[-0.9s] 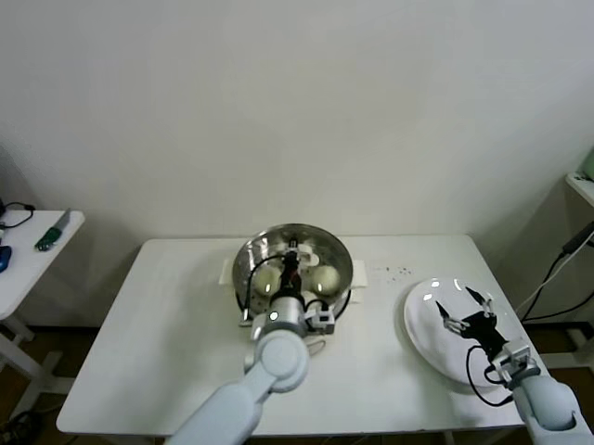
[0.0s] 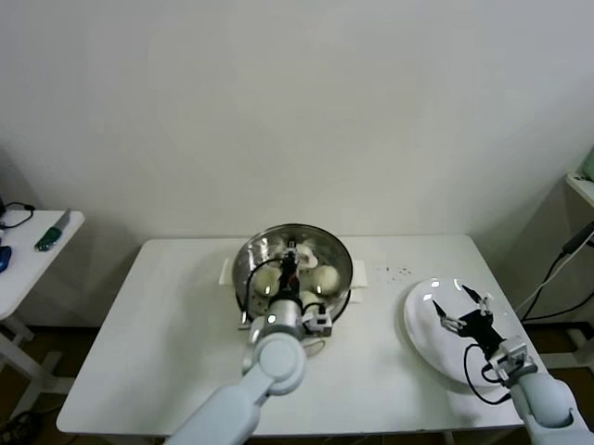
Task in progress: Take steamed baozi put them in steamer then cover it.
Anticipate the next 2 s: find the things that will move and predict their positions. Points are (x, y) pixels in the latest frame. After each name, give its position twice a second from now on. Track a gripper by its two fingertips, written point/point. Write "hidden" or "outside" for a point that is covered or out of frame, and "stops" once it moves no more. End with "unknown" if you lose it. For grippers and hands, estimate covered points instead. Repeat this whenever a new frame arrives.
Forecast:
robot's left gripper: (294, 236)/(294, 242) (288, 230)/(290, 252) (273, 233)/(280, 262) (204, 236)/(228, 262) (143, 282)/(185, 292)

